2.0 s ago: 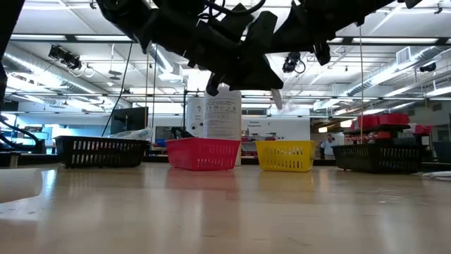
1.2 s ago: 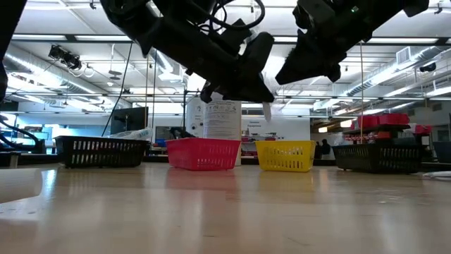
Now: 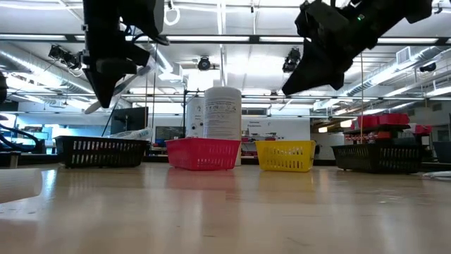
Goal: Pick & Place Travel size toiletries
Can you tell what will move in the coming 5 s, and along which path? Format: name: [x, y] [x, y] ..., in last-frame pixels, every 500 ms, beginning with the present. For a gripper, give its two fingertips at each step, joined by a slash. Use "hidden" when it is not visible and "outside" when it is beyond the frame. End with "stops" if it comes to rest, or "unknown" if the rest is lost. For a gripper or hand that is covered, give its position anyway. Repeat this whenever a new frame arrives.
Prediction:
toothbrush in clear wrapper: [120, 87] [111, 115] [114, 125] [117, 133] [118, 136] stops
robot's left gripper: [104, 106]/[105, 106] [93, 130]/[94, 131] [102, 132]/[106, 136] [148, 98]/[154, 99] [163, 76]/[167, 71] [150, 61]/[152, 52] [141, 56]/[144, 46] [104, 46]/[103, 30] [68, 107]/[41, 67] [22, 130]/outside outside
robot's right gripper: [283, 90]/[285, 92] [293, 107]/[295, 109] [288, 101]/[289, 103] [287, 100]/[289, 102] [277, 93]/[278, 94] [247, 93]/[247, 95] [233, 83]/[234, 85] [233, 74]/[232, 77] [240, 52]/[238, 56] [269, 17]/[264, 24] [285, 10]/[279, 18]

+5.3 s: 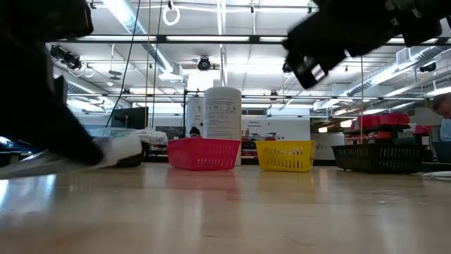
small white tube: [67, 159] [201, 130] [255, 111] [266, 104] [265, 98] [258, 96] [240, 92] [226, 91] [227, 96] [229, 101] [244, 107]
robot's left gripper: [96, 162]/[94, 162] [236, 122]/[243, 121] [262, 109]/[269, 108] [279, 94]/[283, 91] [277, 96]/[280, 92] [273, 107]/[277, 104] [234, 91]/[237, 89] [235, 89]/[236, 89] [239, 84]/[239, 84] [235, 89]/[235, 90] [226, 101]/[228, 102]
robot's right gripper: [292, 33]/[286, 41] [378, 180]/[377, 181] [353, 162]/[353, 163] [341, 131]/[342, 132] [303, 119]/[304, 120] [291, 123]/[292, 123] [260, 97]/[262, 99] [248, 84]/[250, 89] [238, 74]/[241, 82] [231, 84]/[233, 89] [241, 108]/[244, 111]

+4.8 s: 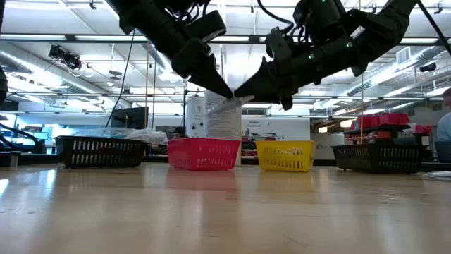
small white tube: [230, 104] [267, 111] [293, 121] [291, 133] hidden hidden hidden hidden hidden hidden hidden
coiled white cable: [438, 175] [438, 175] [438, 175] [438, 175] [438, 175] [438, 175] [438, 175] [438, 175] [438, 175] [400, 153] [336, 115]
robot's left gripper: [232, 95]/[232, 95] [222, 106]/[224, 105] [209, 126]/[213, 126] [225, 118]/[230, 114] [237, 105]/[241, 102] [262, 69]/[265, 68] [263, 58]/[268, 61] [268, 53]/[272, 53] [269, 54]/[272, 52] [266, 62]/[270, 57] [267, 63]/[271, 55]
robot's right gripper: [235, 94]/[237, 98] [264, 97]/[268, 98] [293, 112]/[297, 112] [287, 128]/[292, 127] [261, 104]/[267, 108] [294, 111]/[297, 113] [409, 140]/[407, 144] [433, 158]/[436, 160] outside outside [372, 143]/[373, 145]

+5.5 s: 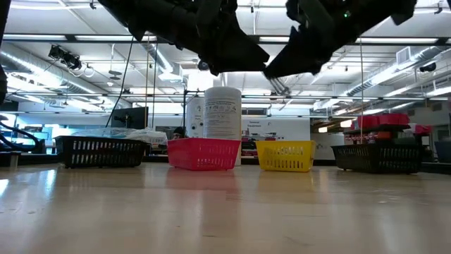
coiled white cable: [272, 78] [265, 66] [258, 54] [258, 55] [254, 60] [249, 67] [229, 94] [210, 117] hidden hidden hidden
robot's left gripper: [265, 69]/[268, 60] [256, 80]/[262, 75] [249, 89]/[255, 86] [263, 73]/[265, 67] [264, 70]/[265, 67] [258, 78]/[260, 77] [240, 98]/[242, 99] [201, 130]/[205, 131] [194, 138]/[201, 140] [225, 120]/[232, 119] [186, 133]/[188, 135]
robot's right gripper: [265, 73]/[266, 75] [260, 77]/[260, 79] [253, 63]/[253, 65] [254, 54]/[253, 57] [245, 54]/[245, 57] [244, 63]/[245, 67] [249, 77]/[251, 80] [252, 83]/[254, 86] stops

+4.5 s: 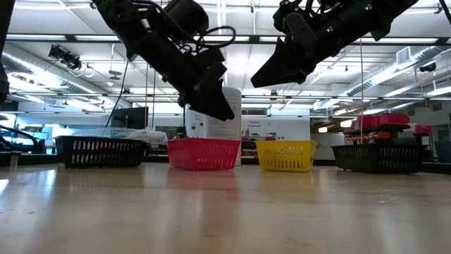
toothbrush in clear wrapper: [118, 136] [118, 136] [118, 136] [112, 135] [108, 157] [108, 163] [112, 162] [121, 148] [122, 122] [115, 130] [115, 129]
robot's left gripper: [225, 120]/[232, 119] [186, 133]/[188, 135] [177, 133]/[178, 135] [162, 134]/[163, 137] [161, 139]/[163, 144] [146, 154]/[149, 158] [156, 160]/[156, 162] [167, 142]/[167, 144] [163, 110]/[164, 112] [148, 122]/[150, 124] [142, 116]/[145, 118]
robot's right gripper: [252, 82]/[254, 85] [252, 81]/[253, 84] [256, 87]/[257, 90] [256, 87]/[257, 90] [256, 87]/[257, 90] [256, 87]/[257, 90] [256, 87]/[257, 90] [256, 87]/[257, 90] [257, 88]/[258, 91] [257, 88]/[258, 91] [260, 93]/[260, 95]

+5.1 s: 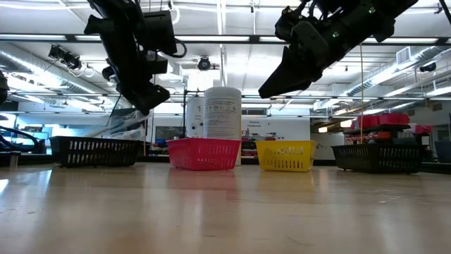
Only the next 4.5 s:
toothbrush in clear wrapper: [116, 127] [106, 138] [104, 143] stops
robot's left gripper: [143, 110]/[147, 113] [132, 124]/[135, 127] [129, 130]/[135, 136] [141, 105]/[149, 111] [143, 59]/[143, 59] [125, 20]/[125, 19] outside outside outside outside
robot's right gripper: [260, 93]/[261, 96] [260, 93]/[261, 96] [260, 93]/[261, 96] [260, 92]/[261, 96] [291, 40]/[291, 40] outside outside outside outside [397, 13]/[397, 13]

